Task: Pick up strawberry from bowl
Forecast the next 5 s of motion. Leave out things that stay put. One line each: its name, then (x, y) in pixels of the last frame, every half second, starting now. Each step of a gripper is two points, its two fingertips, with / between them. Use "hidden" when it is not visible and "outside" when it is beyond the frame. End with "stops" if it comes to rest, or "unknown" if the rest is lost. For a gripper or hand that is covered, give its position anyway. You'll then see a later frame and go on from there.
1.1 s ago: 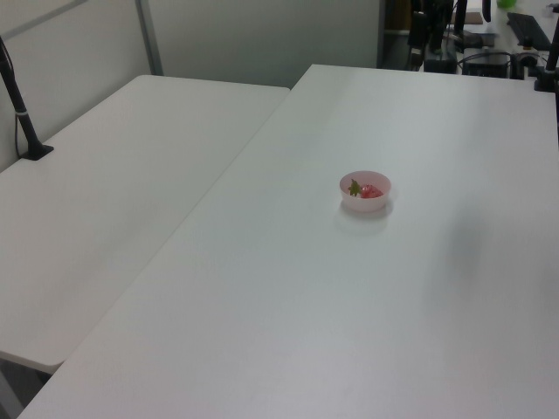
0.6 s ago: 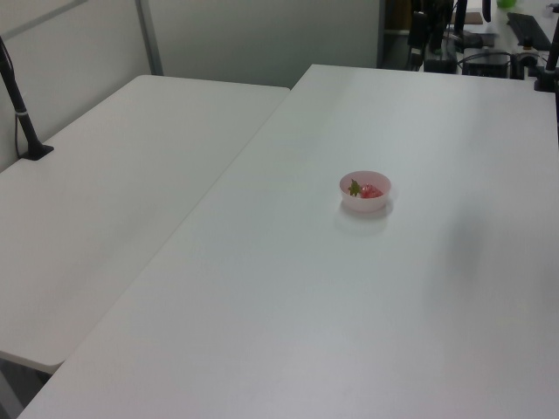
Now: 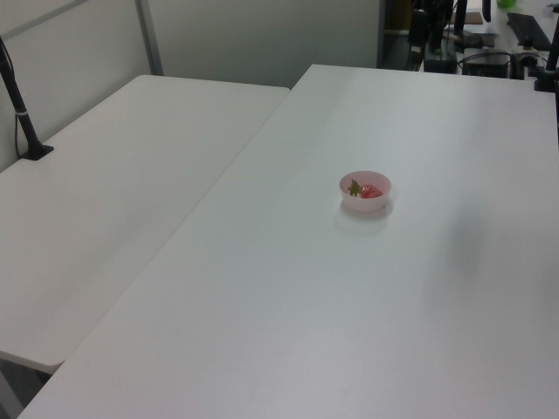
red strawberry: (368, 192) (368, 192) (368, 192) (368, 192) (368, 192) (368, 191) (366, 178) (364, 138) (357, 135) (352, 148) (352, 148)
black robot gripper: (415, 69)/(412, 54) (408, 105)/(412, 89) (378, 153)/(383, 134) (364, 184)/(371, 164) (361, 198)/(369, 179) (364, 198)/(370, 185) (363, 186)/(367, 176) (360, 147)/(364, 138) (354, 143)/(358, 135) (351, 150)/(355, 139) (360, 111)/(358, 100)

